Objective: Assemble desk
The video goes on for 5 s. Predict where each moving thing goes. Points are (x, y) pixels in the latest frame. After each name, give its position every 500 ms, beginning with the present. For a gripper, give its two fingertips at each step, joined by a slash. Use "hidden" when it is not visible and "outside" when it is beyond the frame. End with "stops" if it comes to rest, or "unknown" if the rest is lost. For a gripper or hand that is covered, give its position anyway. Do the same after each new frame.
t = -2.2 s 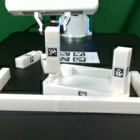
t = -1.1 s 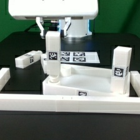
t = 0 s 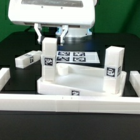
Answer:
white desk leg: (49, 61) (47, 61) (45, 61) (45, 61) (45, 61) (45, 61) (45, 61) (45, 61) (45, 61) (45, 61) (47, 61)
white square desk top: (82, 81) (81, 81) (79, 81) (79, 81) (79, 81) (79, 81) (79, 81) (79, 81) (79, 81) (80, 81) (81, 81)
gripper: (44, 44)/(56, 44) (39, 43)/(59, 45) (35, 37)/(62, 38) (33, 35)/(61, 36) (37, 38)/(62, 35) (39, 39)/(64, 36) (37, 39)/(63, 39) (31, 41)/(59, 42) (30, 45)/(57, 45) (38, 45)/(51, 45) (40, 45)/(52, 45)

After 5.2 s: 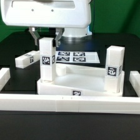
white desk leg: (47, 61) (51, 62) (53, 63) (55, 63) (55, 63) (55, 63) (55, 63) (56, 63) (58, 63) (60, 63) (63, 64)
white square desk top: (81, 81) (85, 80) (87, 80) (88, 80) (88, 80) (88, 80) (88, 80) (89, 80) (91, 80) (93, 80) (95, 80)
white desk leg: (114, 71) (119, 68) (121, 68) (123, 68) (123, 68) (123, 68) (123, 68) (124, 68) (126, 68) (128, 67) (130, 66)
gripper: (42, 45)/(54, 46) (47, 46)/(55, 47) (52, 46)/(56, 48) (47, 46)/(63, 48) (45, 48)/(69, 48) (43, 49)/(70, 47) (42, 50)/(69, 47) (49, 49)/(61, 48) (50, 49)/(62, 48) (54, 49)/(64, 49) (60, 49)/(67, 50)

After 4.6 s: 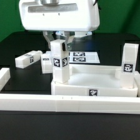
white desk leg: (60, 63) (64, 64) (65, 64) (65, 64) (65, 64) (65, 64) (65, 64) (65, 64) (64, 64) stops
gripper: (55, 49)/(65, 50) (61, 49)/(67, 50) (56, 48)/(75, 51) (52, 49)/(78, 49) (51, 51)/(78, 50) (53, 53)/(78, 50) (59, 52)/(73, 51) (59, 52)/(71, 51) (59, 52)/(70, 53) (61, 52)/(69, 53) (56, 51)/(75, 54)

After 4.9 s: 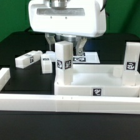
gripper: (56, 51)/(75, 54) (52, 52)/(78, 53) (53, 55)/(79, 53) (53, 56)/(77, 52) (60, 55)/(70, 53) (59, 55)/(70, 53) (58, 54)/(70, 54) (59, 54)/(69, 55) (57, 53)/(72, 56) (52, 54)/(78, 55) (53, 55)/(80, 54)

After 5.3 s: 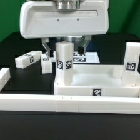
white desk leg: (64, 65) (64, 65) (65, 65) (65, 65) (61, 65) (58, 64) (55, 64) stops
white square desk top: (96, 80) (96, 80) (95, 80) (95, 81) (93, 81) (91, 82) (89, 82) stops
white desk leg: (131, 66) (131, 66) (130, 66) (131, 67) (128, 68) (125, 70) (123, 72) stops
gripper: (53, 56)/(79, 54) (52, 57)/(75, 53) (58, 55)/(69, 54) (58, 55)/(69, 54) (57, 55)/(70, 55) (54, 54)/(65, 55) (51, 53)/(61, 55) (52, 46)/(73, 49) (63, 44)/(84, 47) (68, 47)/(86, 49) (73, 48)/(88, 51)

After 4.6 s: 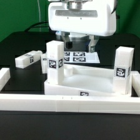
white desk leg: (55, 64) (55, 64) (55, 64) (55, 64) (55, 64) (55, 64) (56, 65) (58, 66) (62, 67) (69, 67) (78, 66)
white square desk top: (89, 82) (89, 82) (89, 82) (89, 82) (89, 82) (89, 82) (90, 82) (90, 81) (91, 80) (90, 78) (87, 76)
white desk leg: (123, 72) (123, 72) (123, 72) (123, 72) (123, 72) (123, 72) (124, 71) (127, 70) (129, 66) (128, 62) (124, 57)
gripper: (70, 48)/(88, 51) (74, 48)/(87, 52) (83, 51)/(87, 56) (91, 57)/(87, 63) (90, 65)/(87, 73) (88, 69)/(87, 74) (87, 71)/(86, 72) (85, 70)/(84, 71) (77, 68)/(77, 69) (73, 69)/(74, 69) (65, 69)/(67, 70)

